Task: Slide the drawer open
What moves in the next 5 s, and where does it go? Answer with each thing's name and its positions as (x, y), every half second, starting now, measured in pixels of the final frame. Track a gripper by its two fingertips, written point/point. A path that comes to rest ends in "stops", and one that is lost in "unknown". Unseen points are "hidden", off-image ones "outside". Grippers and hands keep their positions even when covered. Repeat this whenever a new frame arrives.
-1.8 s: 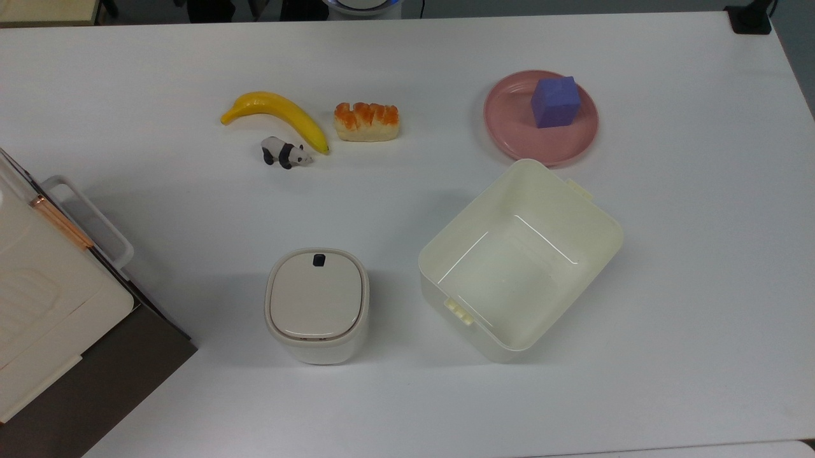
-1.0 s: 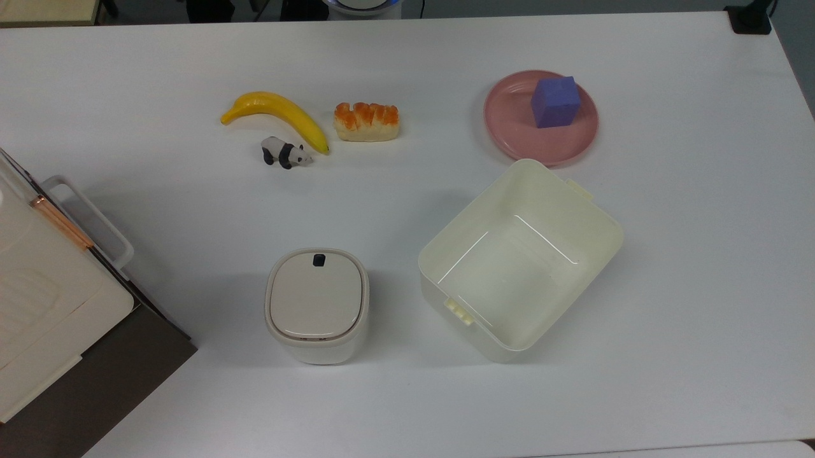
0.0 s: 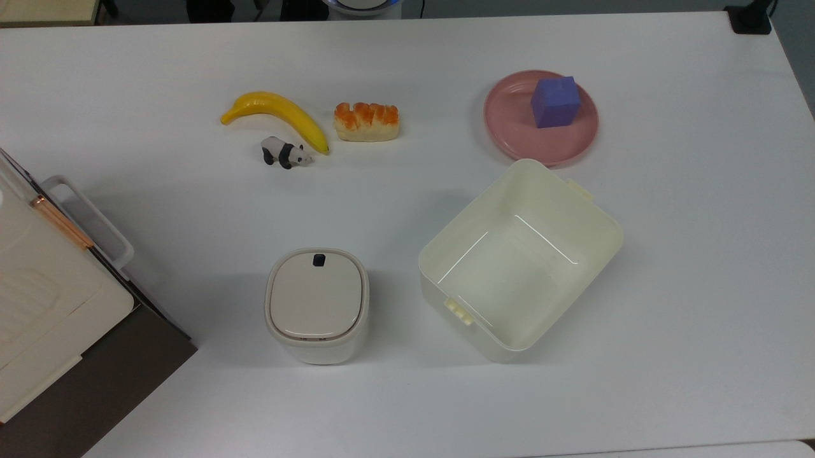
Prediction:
gripper: outside/(257, 4) outside/(256, 4) outside/(243, 11) (115, 46)/(189, 47) (67, 111)/(142, 97) (30, 155)/(107, 146) (54, 183)/(123, 171) (57, 186)/(126, 175) (106, 202)/(169, 190) (96, 191)/(163, 181) (92, 160)/(163, 151)

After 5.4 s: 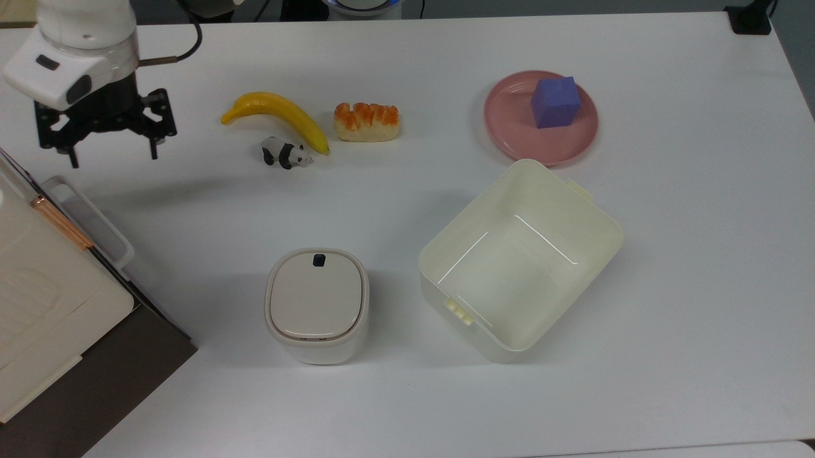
wooden drawer with white handle: (46, 262) (46, 262) (46, 262) (46, 262) (46, 262) (48, 261) (55, 255) (66, 247) (77, 238) (89, 229) (100, 221)
gripper: (78, 163)/(151, 155) (56, 178)/(129, 174) (63, 187)/(134, 182) (54, 191)/(127, 187) (60, 196)/(130, 191) (74, 203)/(143, 199) (85, 207)/(154, 206) (116, 214)/(184, 213) (138, 214)/(205, 211) (150, 208)/(216, 204) (161, 199)/(226, 195)

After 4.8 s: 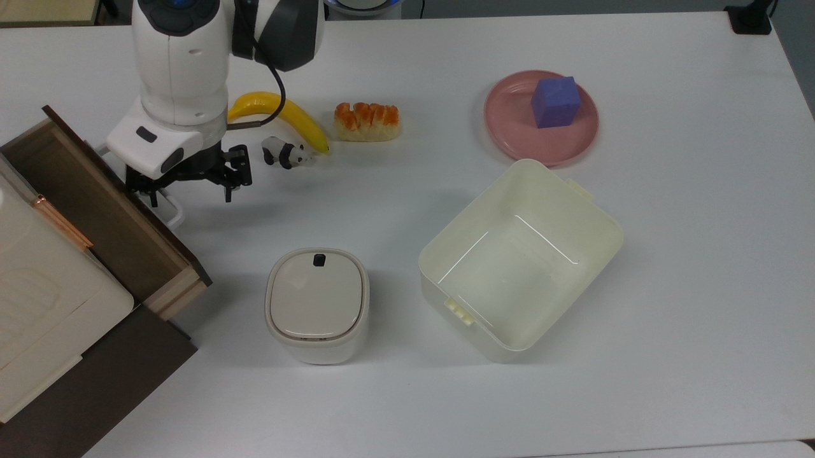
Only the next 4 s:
wooden drawer with white handle: (96, 224) (105, 217) (110, 213) stops
gripper: (158, 202)/(224, 197) (168, 193)/(233, 188) (171, 181)/(237, 178) (153, 149)/(224, 150) (154, 68)/(226, 76) (167, 18)/(239, 29) (181, 7)/(251, 22) (175, 5)/(244, 20) (165, 3)/(233, 19)

